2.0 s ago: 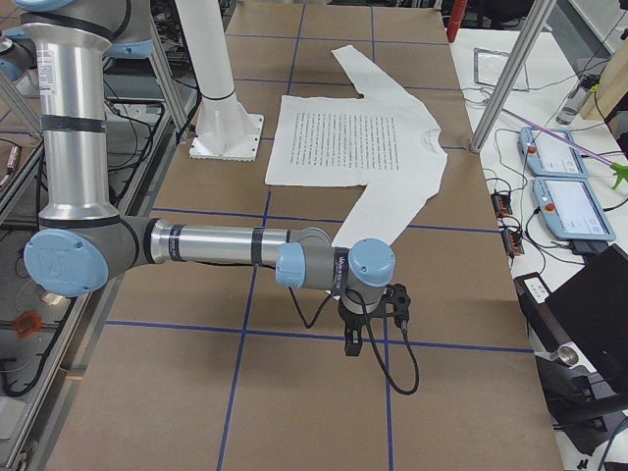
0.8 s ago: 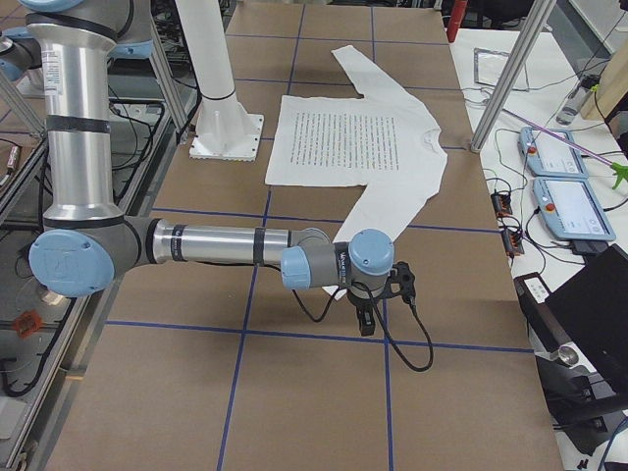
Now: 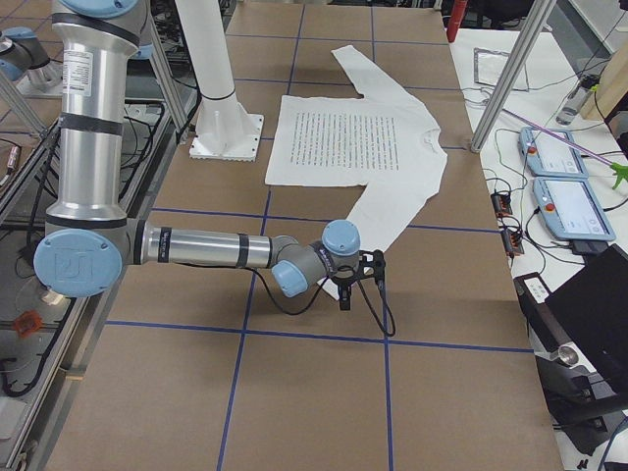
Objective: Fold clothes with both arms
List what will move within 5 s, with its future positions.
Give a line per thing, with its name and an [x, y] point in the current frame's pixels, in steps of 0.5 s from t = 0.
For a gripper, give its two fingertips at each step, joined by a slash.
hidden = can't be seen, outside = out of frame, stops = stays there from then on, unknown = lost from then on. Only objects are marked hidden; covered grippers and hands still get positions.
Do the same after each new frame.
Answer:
white printed long-sleeve shirt: [368, 154] [368, 154] [368, 154] [368, 154] [368, 154] [368, 153] [367, 149] [365, 143] [363, 138] [360, 133] [360, 133]
robot's right gripper: [345, 275]/[346, 304] [336, 274]/[338, 301] [332, 273]/[334, 299] [330, 277]/[332, 302] [330, 284]/[331, 294] [335, 275]/[335, 275] [349, 213]/[349, 213] [371, 138]/[371, 138] [378, 82]/[378, 83] [372, 62]/[372, 62] [376, 80]/[376, 80]

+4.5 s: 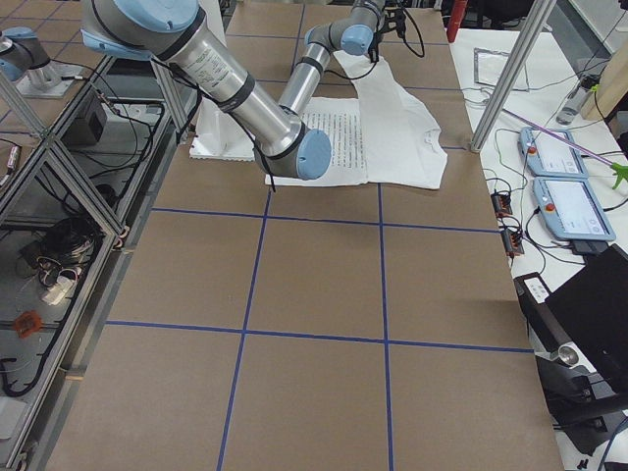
robot's left gripper: outside/[367, 7] outside/[367, 7] outside/[367, 7] outside/[368, 7] outside/[370, 9] [361, 18]/[361, 25] [348, 25]/[349, 33] [346, 35]/[346, 44] [346, 40]/[346, 49] [344, 43]/[343, 53] [342, 44]/[342, 54]
robot's right gripper: [372, 62]/[372, 63] [376, 80]/[376, 80] [369, 94]/[369, 95] [366, 86]/[367, 92] [365, 74]/[368, 91] [370, 79]/[370, 96] [374, 114]/[376, 131] [374, 142]/[379, 161] [378, 153]/[383, 174] stops

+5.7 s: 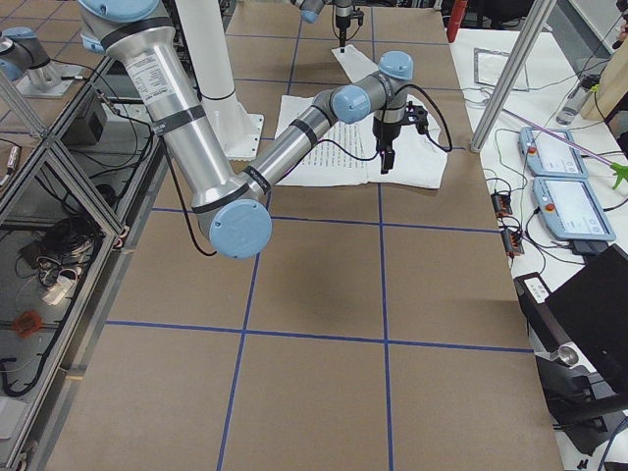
robot's left gripper: [342, 47]/[341, 54] [341, 50]/[341, 52] [343, 49]/[343, 50] [354, 50]/[354, 50] [376, 52]/[376, 52] [385, 49]/[385, 49] [378, 52]/[378, 52] [377, 74]/[378, 75] [378, 104]/[378, 104] [364, 131]/[364, 131] [362, 142]/[362, 143]
robot's right gripper: [379, 152]/[384, 173] [378, 152]/[383, 173] [378, 153]/[383, 175] [371, 166]/[374, 188] [355, 194]/[358, 216] [351, 203]/[354, 226] [353, 206]/[355, 228] [354, 208]/[356, 231] stops

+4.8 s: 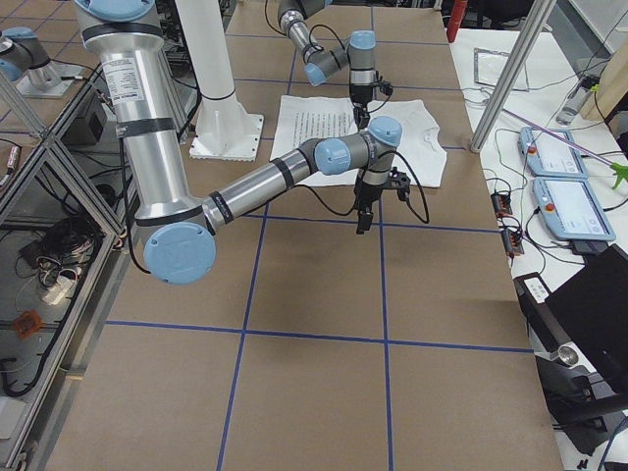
robot's left gripper: [361, 139]/[361, 139] [364, 145]/[365, 147] [364, 139]/[368, 145] [357, 116]/[359, 123] [342, 83]/[340, 91] [333, 71]/[332, 78] stops
robot's right gripper: [357, 210]/[359, 233] [360, 206]/[362, 228] [362, 193]/[365, 215] [351, 172]/[351, 192] [320, 153]/[317, 172] [289, 154]/[285, 171] [281, 164]/[277, 180] [277, 168]/[274, 182] [276, 172]/[273, 184] [272, 174]/[269, 187] [271, 176]/[268, 187]

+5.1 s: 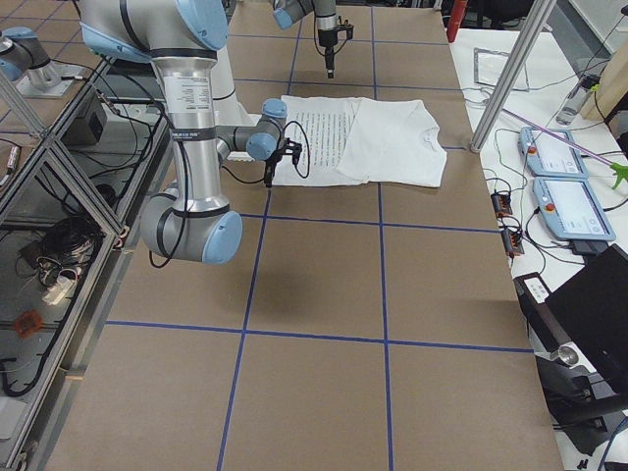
robot's left gripper: [332, 72]/[331, 79] [332, 72]/[331, 79] [332, 72]/[331, 80] [318, 75]/[319, 83] [291, 89]/[293, 97] [281, 92]/[283, 102] [281, 92]/[283, 103] [282, 93]/[284, 104] stops
robot's right gripper: [271, 176]/[269, 187] [270, 180]/[269, 183] [270, 176]/[270, 177] [271, 168]/[270, 169] [272, 166]/[272, 166] stops

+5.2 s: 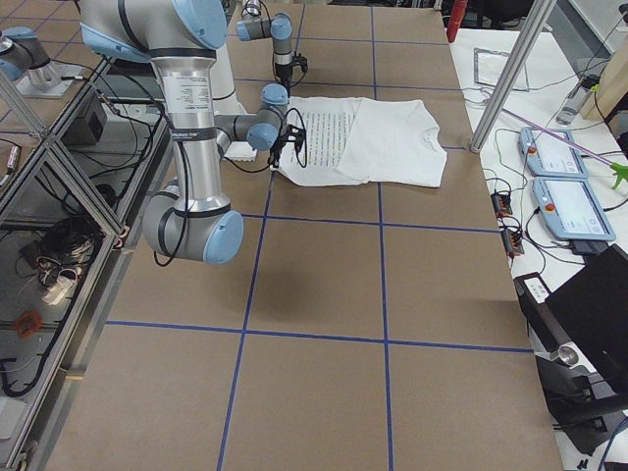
white printed long-sleeve shirt: [360, 141] [360, 141] [361, 140] [361, 139] [360, 137] [351, 138] [341, 138] [339, 138] [347, 138] [354, 138] [360, 138]
robot's left gripper: [285, 97]/[287, 105] [285, 102]/[286, 105] [288, 103]/[288, 103] [295, 95]/[295, 95] [292, 86]/[292, 86] [265, 83]/[265, 83] [250, 77]/[250, 77] [271, 72]/[272, 72] [299, 60]/[299, 60] [330, 61]/[330, 62] [356, 69]/[356, 69]
robot's right gripper: [276, 167]/[276, 167] [278, 167]/[278, 167] [279, 167]/[279, 167] [283, 158]/[283, 158] [276, 150]/[276, 151] [258, 144]/[257, 145] [249, 140]/[249, 140] [281, 135]/[281, 135] [324, 131]/[323, 131] [360, 130]/[359, 131] [383, 134]/[383, 134]

